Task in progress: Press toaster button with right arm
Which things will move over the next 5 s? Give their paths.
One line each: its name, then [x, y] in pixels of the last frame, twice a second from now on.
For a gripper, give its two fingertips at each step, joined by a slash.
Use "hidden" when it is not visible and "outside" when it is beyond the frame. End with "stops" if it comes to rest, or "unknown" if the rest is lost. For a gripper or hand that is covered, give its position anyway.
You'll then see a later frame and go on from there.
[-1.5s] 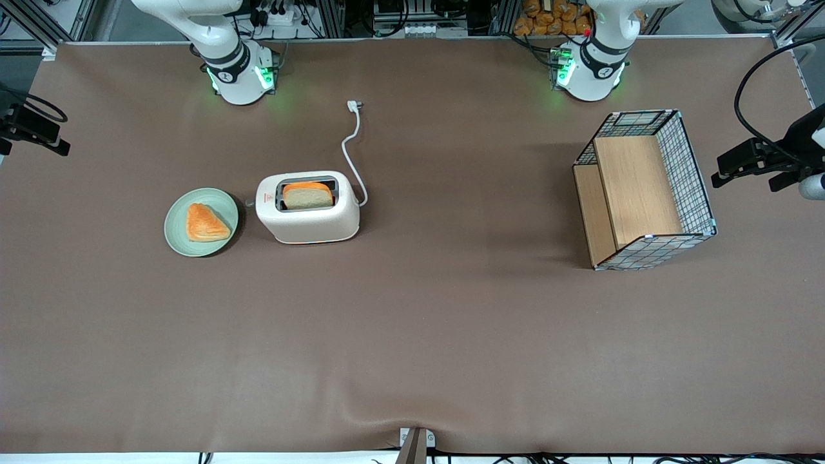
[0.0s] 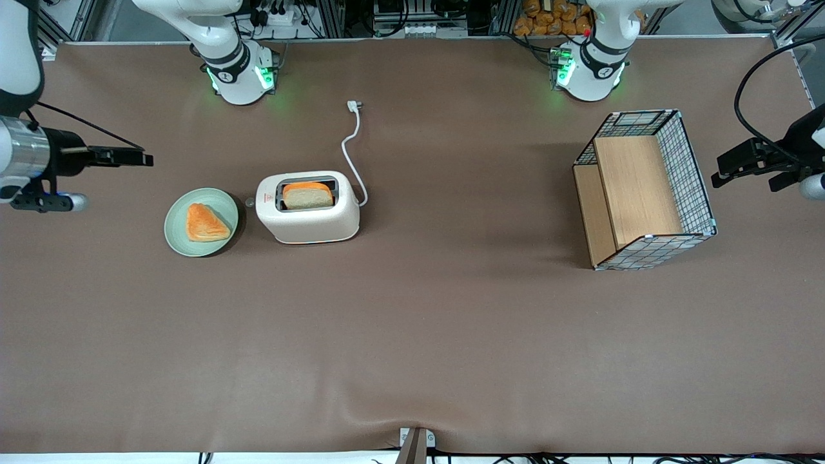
gripper: [116, 161]/[151, 161] [160, 170]/[192, 171] [202, 174]/[219, 175] [227, 182]/[227, 182] [238, 188]/[238, 188] [241, 195]/[241, 195] [245, 198]/[245, 198] [248, 200]/[248, 200] [250, 204]/[251, 204] [253, 206]/[253, 206] [255, 209]/[256, 209]

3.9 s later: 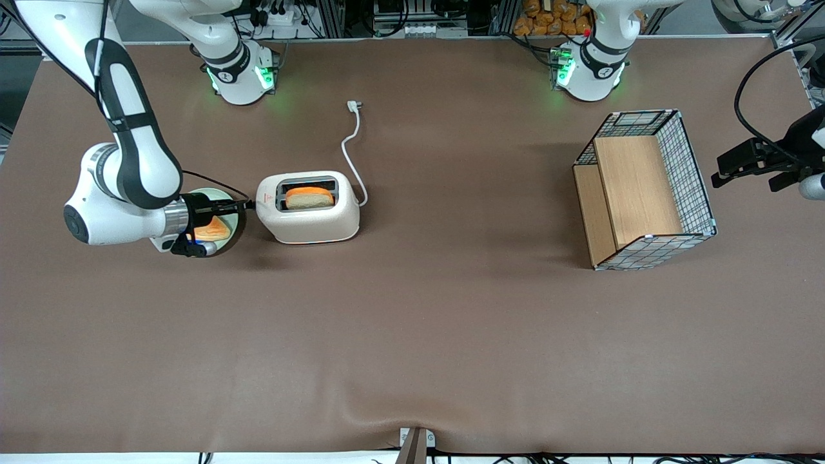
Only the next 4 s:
gripper: [250, 203]/[250, 203] [252, 206]/[253, 206] [255, 209]/[255, 209] [256, 209]/[256, 209] [253, 210]/[253, 210] [215, 212]/[225, 212] [128, 219]/[164, 214] [50, 192]/[96, 189] [34, 166]/[82, 166]

